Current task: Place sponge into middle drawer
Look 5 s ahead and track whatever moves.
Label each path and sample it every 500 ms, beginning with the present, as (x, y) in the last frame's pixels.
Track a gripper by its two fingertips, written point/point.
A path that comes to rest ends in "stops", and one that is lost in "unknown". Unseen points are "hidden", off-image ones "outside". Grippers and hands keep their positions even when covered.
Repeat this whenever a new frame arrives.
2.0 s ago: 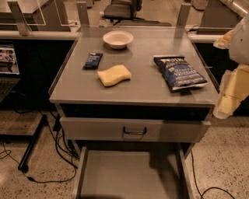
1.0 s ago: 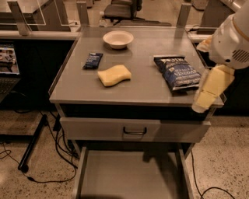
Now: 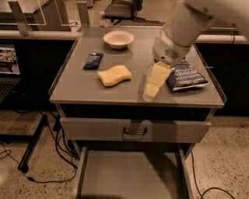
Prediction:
robot gripper: (147, 99)/(155, 49) (148, 100)/(155, 51) (146, 102)/(149, 55) (142, 100)/(140, 54) (137, 94)/(132, 48) (132, 91)/(127, 46) (133, 92)/(130, 51) (131, 89)/(129, 51) (129, 88)/(127, 54) (127, 89)/(125, 58) (124, 90)/(124, 62)

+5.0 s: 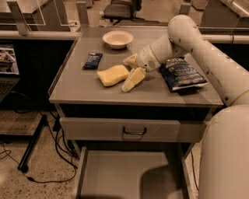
yellow sponge: (114, 75) (113, 75) (113, 74) (113, 71) (113, 69) (108, 60) (81, 52) (78, 70) (76, 76) (88, 85) (105, 98)
robot gripper: (124, 90)/(124, 62) (122, 84)/(122, 64) (121, 80)/(121, 63) (121, 78)/(121, 61) (121, 75)/(122, 59) (115, 68)/(120, 49) (89, 65)/(102, 38) (83, 84)/(100, 58) (80, 91)/(98, 65) (90, 100)/(112, 76) (104, 114)/(128, 92)

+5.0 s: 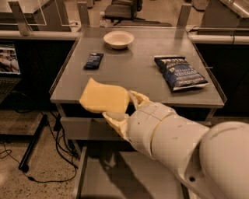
yellow sponge: (105, 98) (116, 107) (119, 108) (125, 110) (141, 115) (151, 127) (153, 134) (155, 151) (154, 163) (149, 167) (149, 168)
robot gripper: (104, 114)/(128, 92) (114, 123)/(139, 104) (117, 124)/(142, 106) (122, 125)/(147, 108) (137, 129)/(162, 115) (147, 139)/(171, 128) (150, 147)/(172, 136) (153, 162)/(172, 154) (152, 173)/(168, 167) (146, 176)/(162, 171) (146, 178)/(161, 173)

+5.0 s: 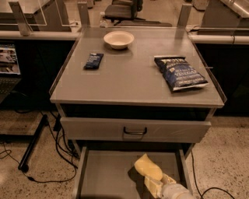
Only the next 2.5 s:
yellow sponge: (149, 168) (151, 172) (151, 175) stops
robot gripper: (146, 178)/(161, 173) (148, 180)/(161, 177) (148, 183)/(159, 180) stops

